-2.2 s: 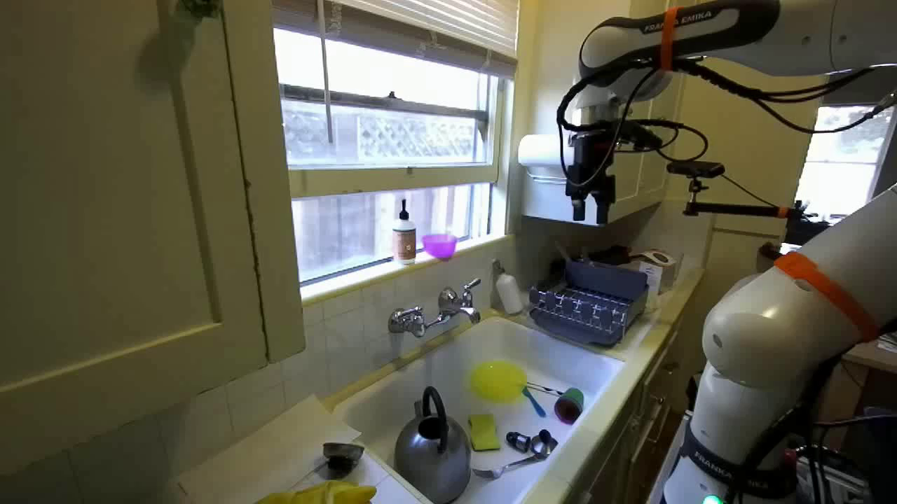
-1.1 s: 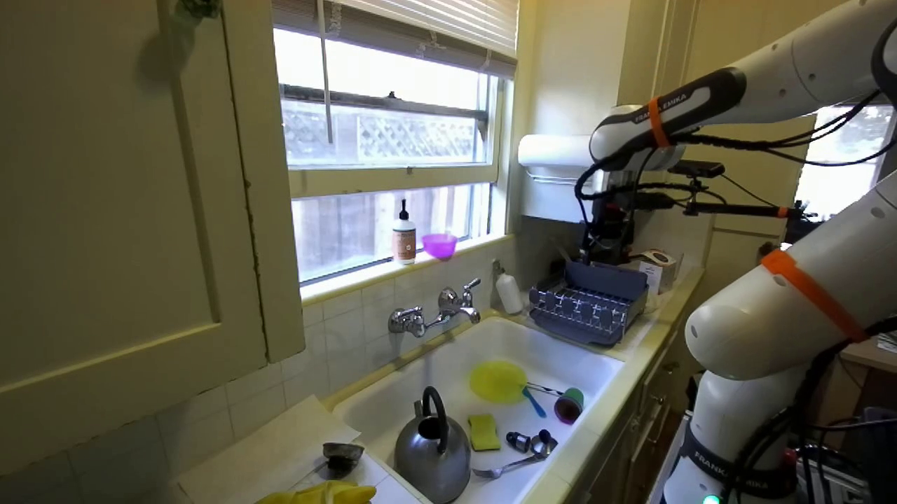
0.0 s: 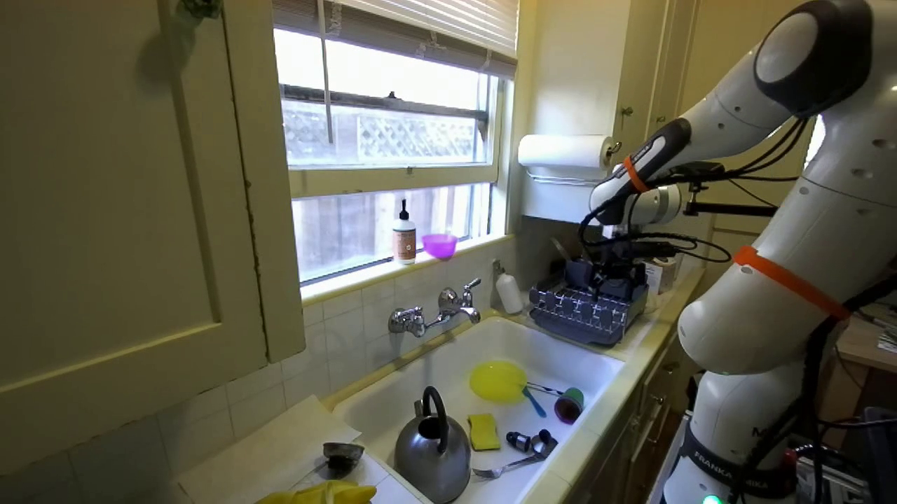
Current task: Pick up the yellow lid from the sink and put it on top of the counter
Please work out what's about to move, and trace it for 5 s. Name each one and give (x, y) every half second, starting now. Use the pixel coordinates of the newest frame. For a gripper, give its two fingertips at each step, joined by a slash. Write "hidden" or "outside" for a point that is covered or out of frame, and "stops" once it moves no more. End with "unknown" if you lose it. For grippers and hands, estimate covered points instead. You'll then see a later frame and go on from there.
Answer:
gripper: (626, 299)/(596, 300) (611, 323)/(581, 324) (601, 328)/(572, 329) (600, 328)/(571, 329) (564, 326)/(538, 330) (555, 343)/(530, 347) (554, 346)/(529, 350) (546, 371)/(520, 375) (539, 387)/(513, 388) (528, 391)/(512, 391) (523, 387)/(518, 387)

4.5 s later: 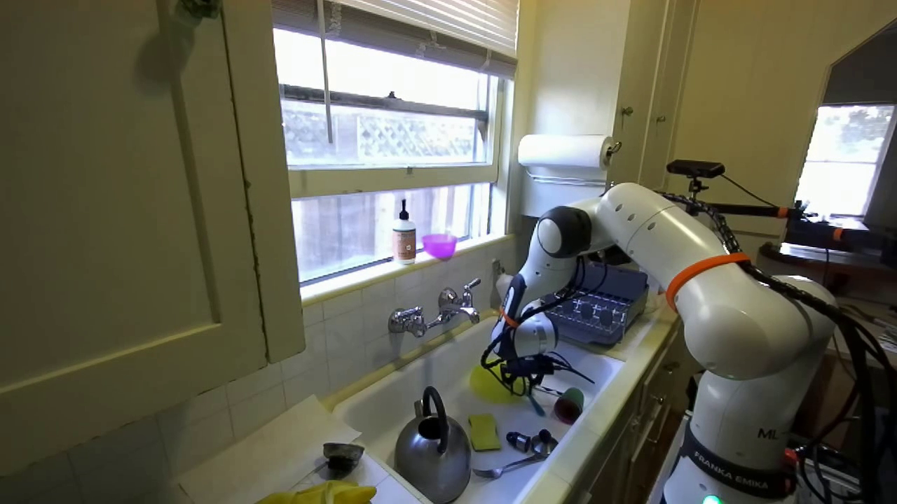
yellow plastic lid: (498, 381) (496, 380) (494, 380) (492, 379) (488, 377) (485, 374) (486, 370) (487, 366) (497, 361) (508, 356) (514, 340)
gripper: (529, 392)/(512, 391) (523, 388)/(517, 387) (521, 383)/(519, 382) (519, 381)/(518, 381) (514, 377)/(513, 377) (514, 374)/(513, 374) (518, 372)/(517, 372) (517, 371)/(516, 371) (520, 371)/(519, 370) (535, 365)/(534, 364) (539, 352)/(537, 351)

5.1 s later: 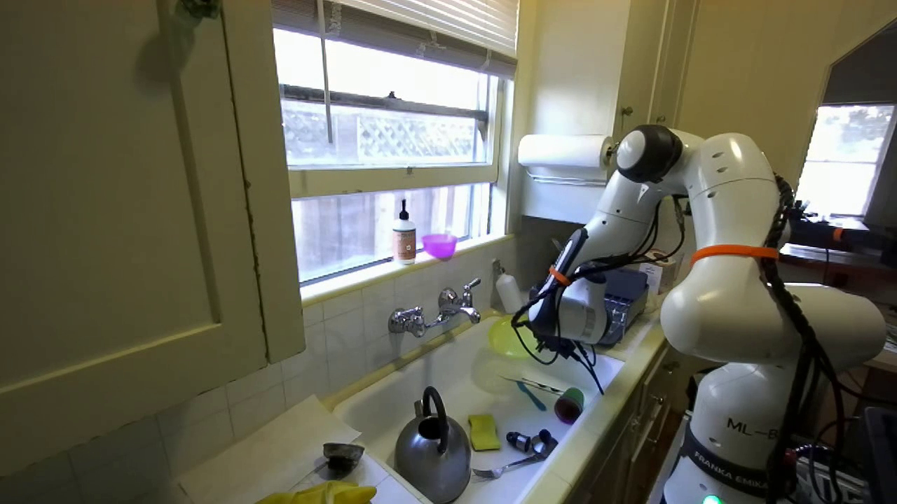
yellow plastic lid: (514, 336) (521, 331) (526, 328) (527, 329) (529, 329) (533, 331) (538, 332) (545, 331) (550, 330) stops
gripper: (539, 350)/(538, 349) (543, 347)/(542, 346) (549, 346)/(548, 344) (550, 348)/(549, 346) (550, 346)/(549, 345) (554, 349)/(553, 348) (559, 349)/(558, 348) (567, 350)/(566, 348) (571, 348)/(570, 347) stops

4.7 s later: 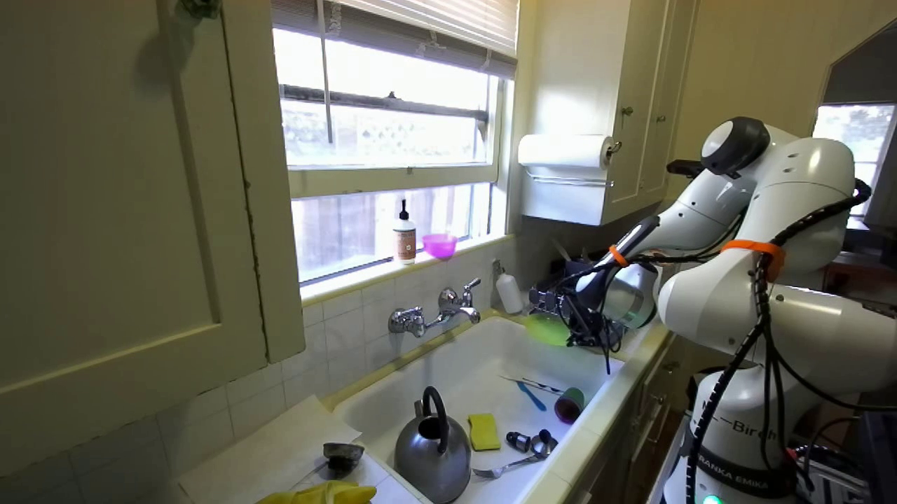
gripper: (569, 346)/(568, 344) (574, 341)/(573, 340) (576, 340)/(575, 339) (577, 345)/(573, 336) (579, 346)/(568, 323) (572, 338)/(559, 314) (564, 339)/(548, 316) (555, 344)/(538, 323) (540, 342)/(532, 334) (541, 341)/(541, 341) (547, 343)/(547, 343)

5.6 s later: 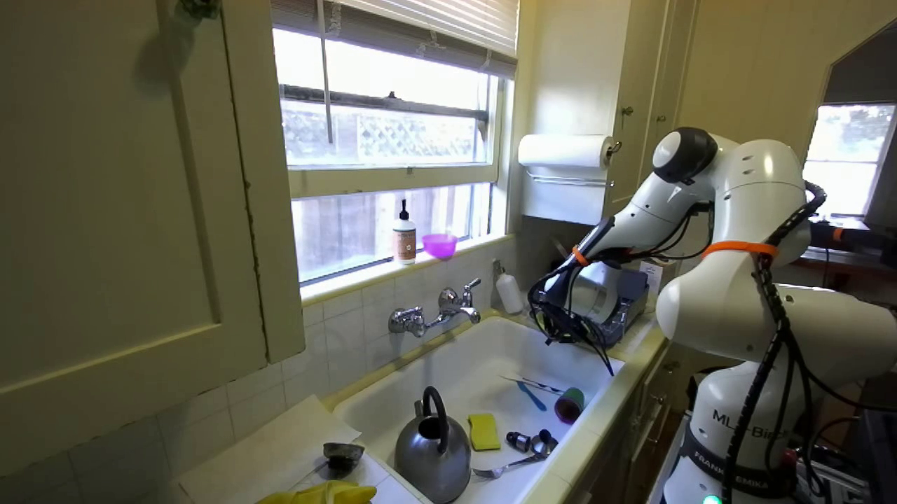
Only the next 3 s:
gripper: (548, 343)/(548, 343) (551, 345)/(550, 345) (549, 344)/(548, 343) (548, 341)/(535, 330) (549, 343)/(524, 327) (564, 331)/(536, 323) (584, 310)/(556, 312)

